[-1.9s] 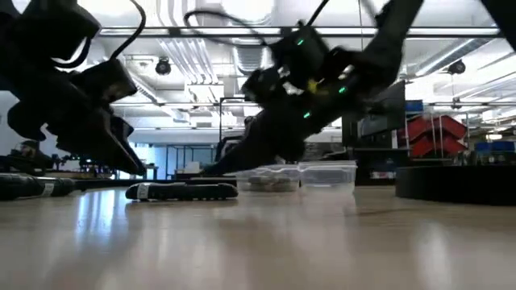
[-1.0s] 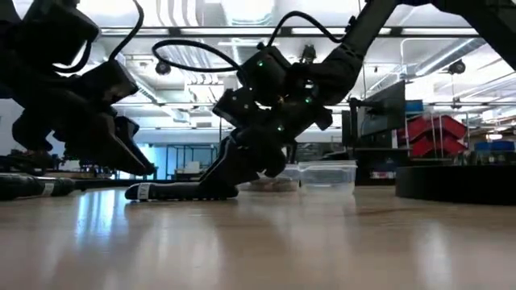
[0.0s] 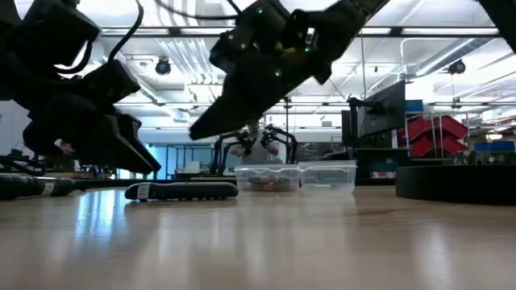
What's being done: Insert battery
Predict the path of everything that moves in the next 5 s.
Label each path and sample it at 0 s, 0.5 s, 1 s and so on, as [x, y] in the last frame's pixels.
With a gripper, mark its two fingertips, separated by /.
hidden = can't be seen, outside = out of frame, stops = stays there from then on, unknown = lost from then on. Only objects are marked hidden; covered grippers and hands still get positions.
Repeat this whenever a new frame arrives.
left gripper: [151, 172]/[160, 168] [152, 172]/[160, 168] [152, 172]/[158, 168] [156, 151]/[159, 147] [163, 146]/[166, 143] [165, 148]/[169, 144] [157, 172]/[162, 169] [155, 188]/[162, 183] [153, 195]/[161, 188] stops
right gripper: [192, 139]/[189, 131] [210, 147]/[207, 143] [212, 142]/[209, 137] [218, 128]/[215, 123] [228, 131]/[225, 126] [240, 123]/[237, 118] [213, 162]/[210, 157] [205, 178]/[202, 173] [212, 166]/[209, 161] [224, 138]/[220, 134] [233, 115]/[229, 111]

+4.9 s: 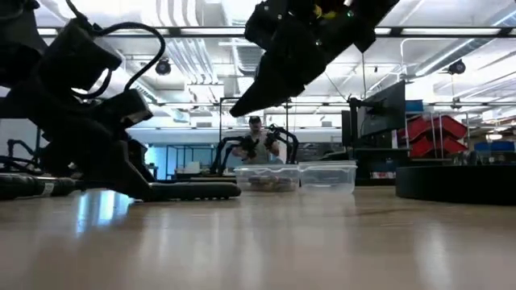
black remote with blue buttons: [185, 191] [185, 191] [183, 188] [178, 175] [180, 137] [185, 124] [188, 125] [200, 140] [205, 164] [206, 180] [204, 185]
left gripper: [151, 199]/[160, 190] [152, 199]/[161, 190] [151, 195]/[158, 186] [149, 181]/[154, 169] [158, 152]/[163, 129] [157, 142]/[168, 113] [144, 124]/[178, 93] [162, 110]/[179, 101] [173, 153]/[179, 149] [171, 178]/[178, 172] [168, 182]/[175, 176]
right gripper: [233, 116]/[230, 112] [232, 113]/[228, 106] [231, 118]/[225, 109] [231, 136]/[223, 123] [229, 145]/[221, 125] [224, 134]/[219, 114] [223, 135]/[219, 114] [231, 144]/[225, 125] [235, 163]/[229, 147] [231, 178]/[226, 165] [226, 179]/[221, 169]

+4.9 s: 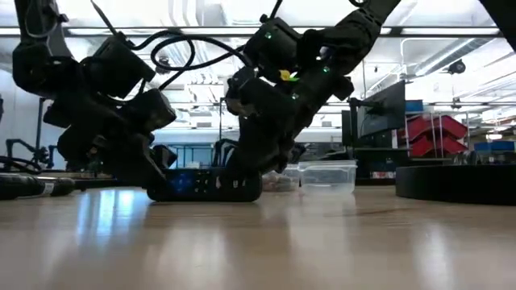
left gripper: [165, 188]/[172, 180] [180, 161]/[186, 156] [177, 126]/[196, 115] [151, 87]/[186, 58] [137, 69]/[169, 30] [134, 66]/[168, 27] [131, 68]/[165, 29] [128, 70]/[163, 31] [126, 68]/[159, 28] [117, 65]/[148, 22] [108, 63]/[136, 16]
right gripper: [227, 184]/[222, 172] [223, 163]/[219, 154] [213, 130]/[209, 122] [237, 90]/[219, 75] [293, 73]/[254, 47] [304, 70]/[265, 39] [311, 65]/[276, 32] [317, 60]/[286, 25] [318, 63]/[287, 27] stops

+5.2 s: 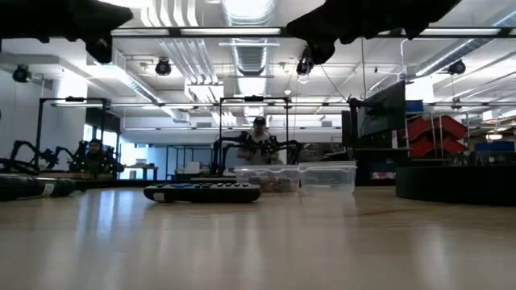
left gripper: [106, 62]/[133, 14] [97, 65]/[122, 14] [98, 65]/[118, 10] [100, 66]/[114, 10] [104, 79]/[126, 38] [113, 104]/[132, 82] [124, 151]/[130, 147] [126, 195]/[132, 192] [122, 201]/[129, 197] [122, 201]/[129, 197] [127, 199]/[136, 196]
right gripper: [318, 64]/[286, 29] [318, 64]/[286, 29] [316, 59]/[284, 22] [313, 55]/[280, 18] [311, 71]/[272, 46] [296, 122]/[268, 109] [273, 189]/[268, 184] [281, 194]/[276, 191] [292, 194]/[288, 191] [292, 195]/[287, 192] [277, 192]/[273, 188]

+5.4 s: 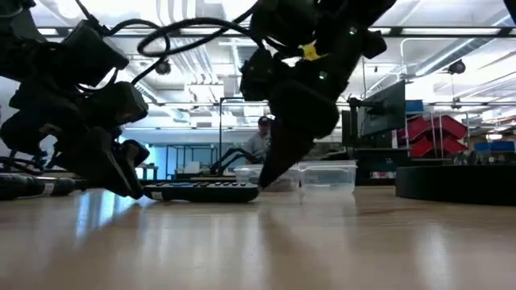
black remote with blue buttons: [201, 192] [205, 192] [204, 190] [203, 191] [202, 191] [203, 192] [203, 192] [203, 192] [177, 192] [151, 192] [119, 191]
left gripper: [133, 197]/[143, 195] [136, 200]/[148, 198] [133, 200]/[147, 198] [128, 200]/[144, 199] [132, 200]/[146, 199] [132, 199]/[144, 197] [119, 182]/[127, 180] [135, 130]/[143, 127] [123, 124]/[140, 109] [110, 117]/[137, 90] [118, 133]/[140, 112]
right gripper: [263, 188]/[259, 184] [268, 200]/[264, 197] [269, 194]/[264, 191] [284, 199]/[278, 196] [270, 200]/[265, 196] [285, 187]/[281, 184] [259, 155]/[253, 151] [267, 137]/[262, 134] [247, 142]/[242, 138] [227, 146]/[222, 142] [229, 144]/[223, 138]

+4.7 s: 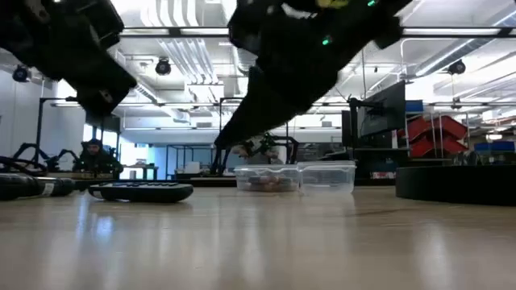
black remote with blue buttons: [141, 192] [104, 190] [80, 190] [79, 190] [79, 190] [60, 189] [56, 189] stops
black remote with white label: [34, 187] [27, 186] [21, 186] [20, 186] [20, 186] [11, 186] stops
left gripper: [105, 114]/[136, 83] [127, 145]/[142, 131] [146, 161]/[152, 158] [144, 194]/[151, 192] [71, 170]/[78, 168] [98, 181]/[104, 179] [160, 146]/[166, 143] [180, 102]/[194, 87] [160, 92]/[178, 69] [172, 121]/[179, 114] [159, 139]/[165, 133]
right gripper: [219, 148]/[214, 143] [235, 141]/[229, 134] [242, 141]/[236, 133] [241, 151]/[235, 143] [250, 133]/[243, 126] [246, 137]/[239, 130] [325, 121]/[318, 116] [429, 125]/[420, 121] [490, 161]/[476, 156] [468, 177]/[455, 172] [447, 175]/[438, 171]

